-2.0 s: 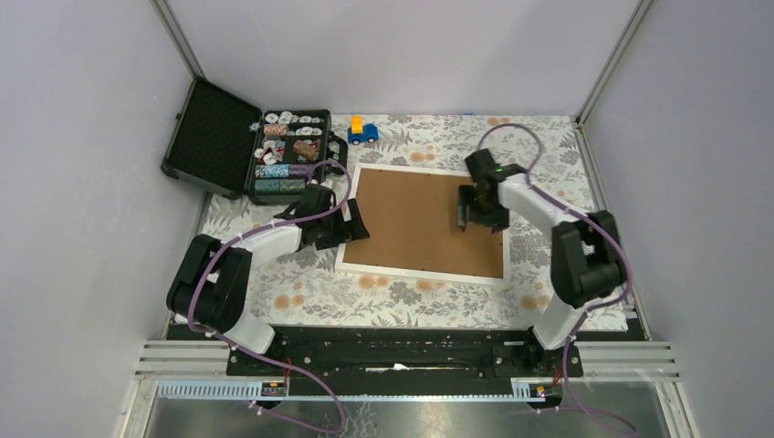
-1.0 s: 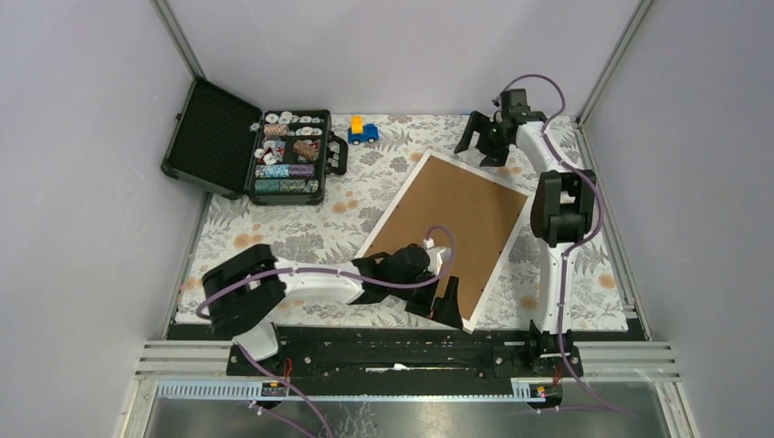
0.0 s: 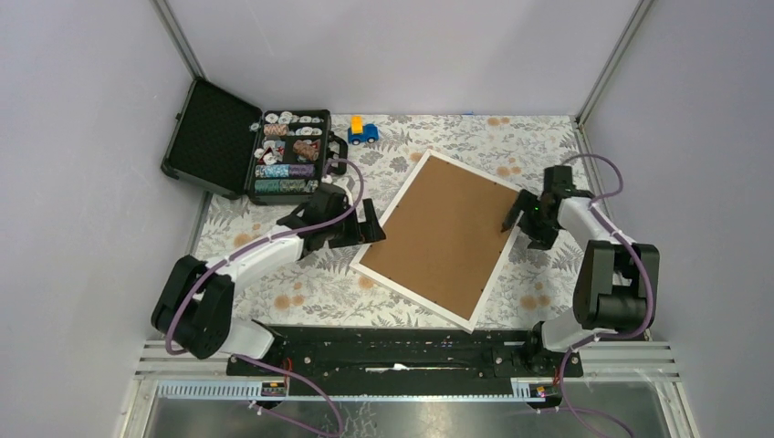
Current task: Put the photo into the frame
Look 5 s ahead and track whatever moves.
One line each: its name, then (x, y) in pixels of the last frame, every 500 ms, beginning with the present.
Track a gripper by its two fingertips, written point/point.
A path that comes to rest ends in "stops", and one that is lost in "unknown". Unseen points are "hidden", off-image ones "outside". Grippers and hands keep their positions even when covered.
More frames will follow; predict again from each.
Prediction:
robot's left gripper: (355, 240)/(383, 235) (349, 249)/(376, 242) (367, 245)/(394, 246) (403, 277)/(425, 296) (424, 294)/(442, 326) (421, 306)/(431, 344) (427, 309)/(432, 347) (429, 307)/(434, 344) (411, 272)/(430, 305) (349, 214)/(381, 212) (344, 234)/(374, 230)
robot's right gripper: (503, 230)/(528, 245) (473, 234)/(503, 245) (496, 257)/(508, 264) (494, 265)/(499, 268) (477, 264)/(482, 268) (479, 263)/(483, 267) (479, 265)/(483, 269) (481, 252)/(486, 257) (461, 281)/(483, 302) (458, 269)/(481, 289) (456, 268)/(478, 289)

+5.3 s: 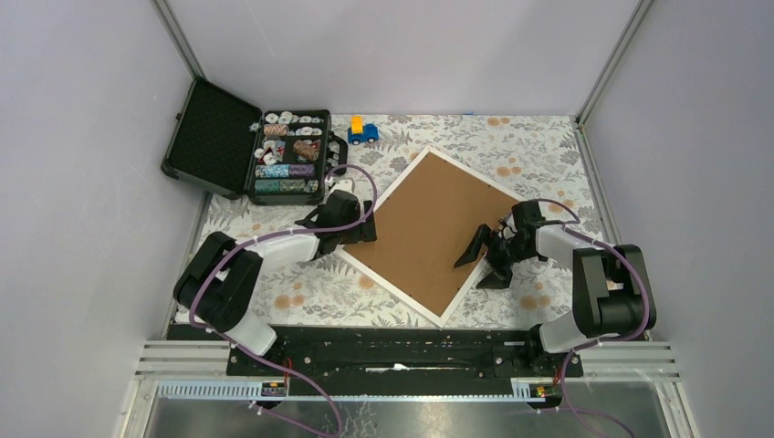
white picture frame with brown backing: (432, 230) (430, 229) (428, 229) (416, 209) (405, 195) (402, 201) stops
robot's left gripper: (343, 233)/(374, 231) (347, 222)/(377, 220) (359, 219)/(385, 217) (358, 182)/(384, 176) (434, 239)/(453, 240) (357, 195)/(384, 188) (304, 219)/(328, 200) (307, 225)/(330, 205) (324, 252)/(343, 230) (335, 269)/(350, 245) (348, 269)/(360, 248)
robot's right gripper: (456, 265)/(476, 285) (456, 262)/(475, 281) (461, 271)/(468, 278) (451, 260)/(456, 267) (437, 243)/(442, 249) (443, 240)/(446, 243) (454, 235)/(479, 249) (422, 268)/(450, 286) (405, 274)/(423, 287) (411, 279)/(411, 280) (413, 275)/(415, 276)

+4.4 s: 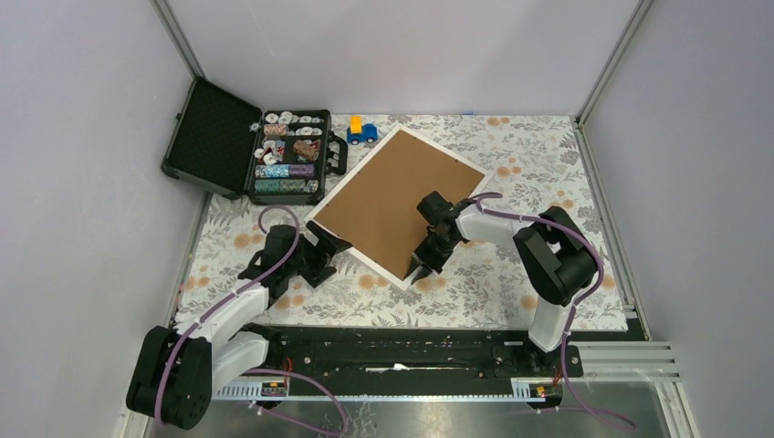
white picture frame with brown backing: (402, 201) (402, 201) (403, 200) (415, 190) (446, 169) (475, 171) (481, 182) (480, 194) (475, 208) (465, 225) (462, 230)
robot's left gripper: (334, 268)/(349, 244) (347, 269)/(359, 248) (362, 257)/(369, 243) (368, 238)/(373, 234) (381, 202)/(391, 207) (395, 214)/(402, 223) (389, 223)/(396, 232) (393, 233)/(400, 241) (384, 251)/(408, 279) (378, 228)/(410, 247) (341, 151)/(382, 170)
robot's right gripper: (410, 279)/(411, 280) (413, 275)/(414, 277) (413, 273)/(414, 274) (416, 269)/(420, 273) (465, 217)/(493, 234) (514, 136)/(528, 168) (524, 140)/(533, 174) (518, 160)/(525, 186) (519, 190)/(524, 198) (518, 226)/(539, 249) (502, 143)/(537, 154)

